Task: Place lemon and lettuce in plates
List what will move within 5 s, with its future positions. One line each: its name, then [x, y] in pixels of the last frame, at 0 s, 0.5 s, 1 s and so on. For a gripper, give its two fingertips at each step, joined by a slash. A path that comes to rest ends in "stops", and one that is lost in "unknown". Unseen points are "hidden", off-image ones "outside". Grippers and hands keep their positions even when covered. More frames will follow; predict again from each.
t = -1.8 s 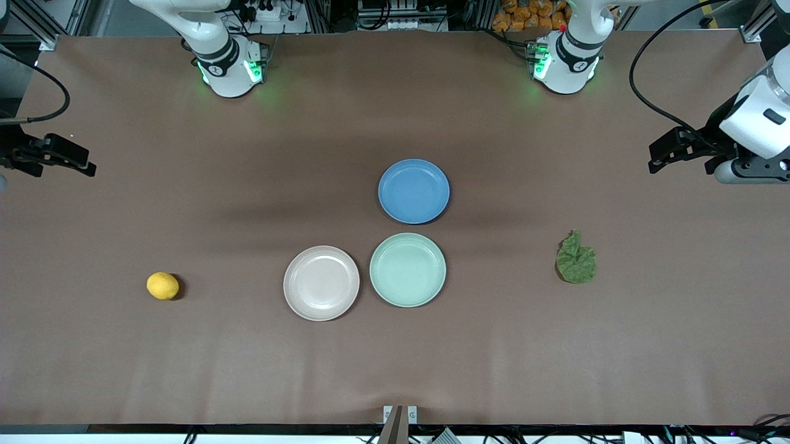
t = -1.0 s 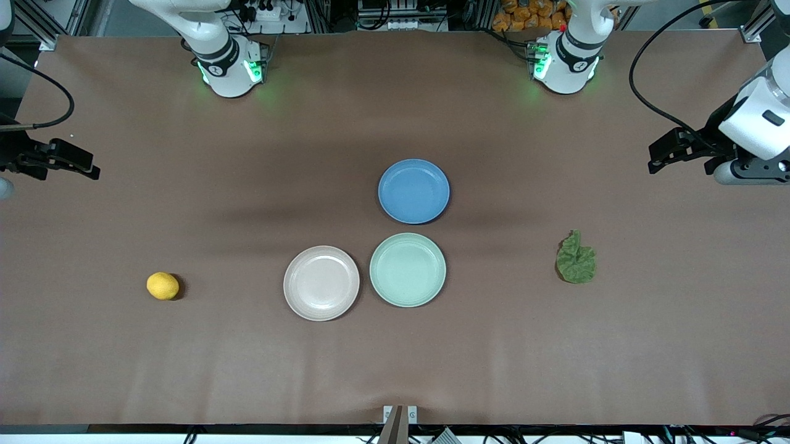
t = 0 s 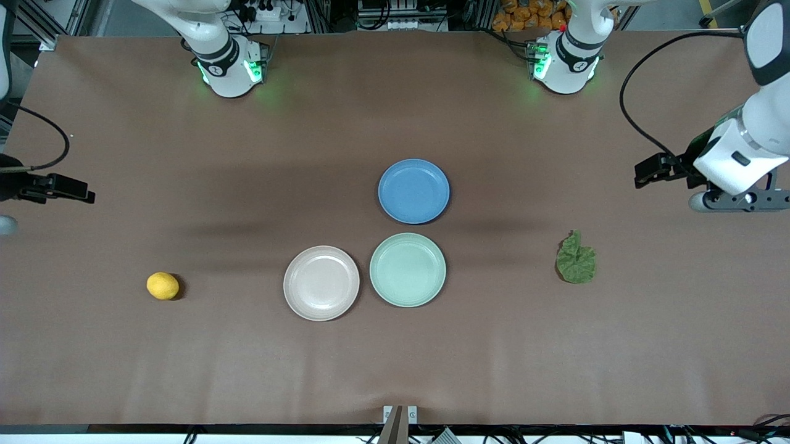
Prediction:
yellow lemon: [163, 286] [163, 286] [163, 286] [163, 286] [163, 286] [163, 286] [164, 285] [165, 283] [188, 277] [215, 271] [241, 265]
green lettuce leaf: [575, 259] [575, 259] [575, 259] [575, 259] [575, 259] [575, 259] [576, 259] [577, 258] [569, 261] [558, 266] [548, 270]
robot's left gripper: [638, 185]/[685, 184] [617, 211]/[659, 210] [595, 234]/[632, 233] [580, 252]/[614, 251] [569, 266]/[601, 264] [560, 268]/[591, 267] [560, 269]/[586, 269] [570, 271]/[578, 271] [575, 271]/[579, 271] [583, 276]/[586, 276] [549, 285]/[553, 285]
robot's right gripper: [48, 199]/[92, 198] [72, 230]/[112, 228] [102, 270]/[138, 261] [122, 295]/[153, 276] [140, 298]/[169, 277] [145, 299]/[173, 278] [152, 298]/[171, 284] [154, 292]/[172, 278] [161, 291]/[181, 280] [181, 280]/[202, 273] [226, 272]/[249, 270]

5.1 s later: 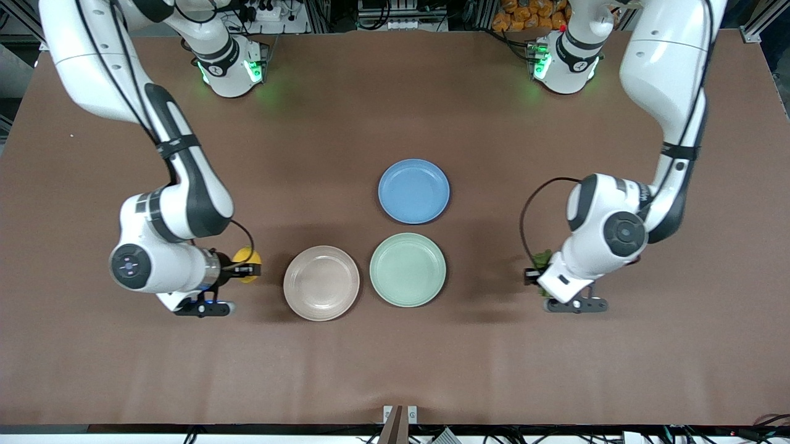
yellow lemon: [247, 264] [275, 267] [303, 269] [325, 273] [319, 280] [319, 285] [322, 281] stops
green lettuce leaf: [546, 271] [508, 263] [470, 256] [436, 250] [422, 259] [417, 269] [410, 273] stops
robot's left gripper: [538, 284]/[542, 284] [473, 264]/[476, 264] [446, 260]/[449, 259] [429, 260]/[433, 259] [418, 267]/[421, 266] [413, 284]/[417, 282] [404, 289]/[428, 280] [401, 292]/[430, 279] [409, 290]/[439, 277] [447, 288]/[480, 280] [501, 289]/[535, 284]
robot's right gripper: [233, 270]/[256, 270] [268, 259]/[291, 263] [292, 269]/[313, 277] [313, 272]/[333, 280] [297, 274]/[327, 283] [281, 280]/[313, 285] [221, 286]/[257, 288] [171, 270]/[213, 273] [131, 233]/[177, 237] [134, 216]/[176, 215] [153, 215]/[194, 213]

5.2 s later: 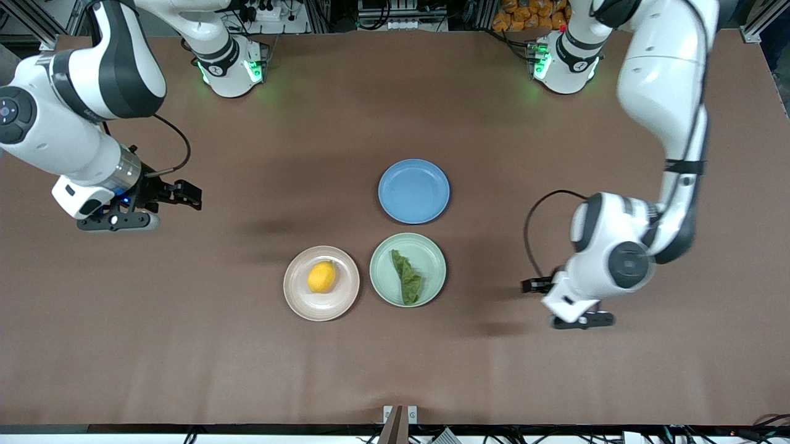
robot's left gripper: [529, 289]/[565, 286] [571, 284]/[608, 283] [575, 251]/[613, 250] [571, 235]/[608, 235] [567, 208]/[602, 208] [567, 189]/[602, 188] [568, 182]/[604, 182] [582, 187]/[622, 187] [594, 188]/[639, 190] [631, 171]/[680, 172] [636, 169]/[685, 170]
robot's right gripper: [158, 208]/[198, 206] [120, 201]/[161, 200] [78, 195]/[123, 192] [55, 196]/[104, 194] [34, 187]/[87, 186] [48, 186]/[98, 185] [47, 185]/[96, 184] [40, 184]/[91, 184] [32, 183]/[84, 183] [39, 177]/[89, 177] [42, 171]/[91, 171]

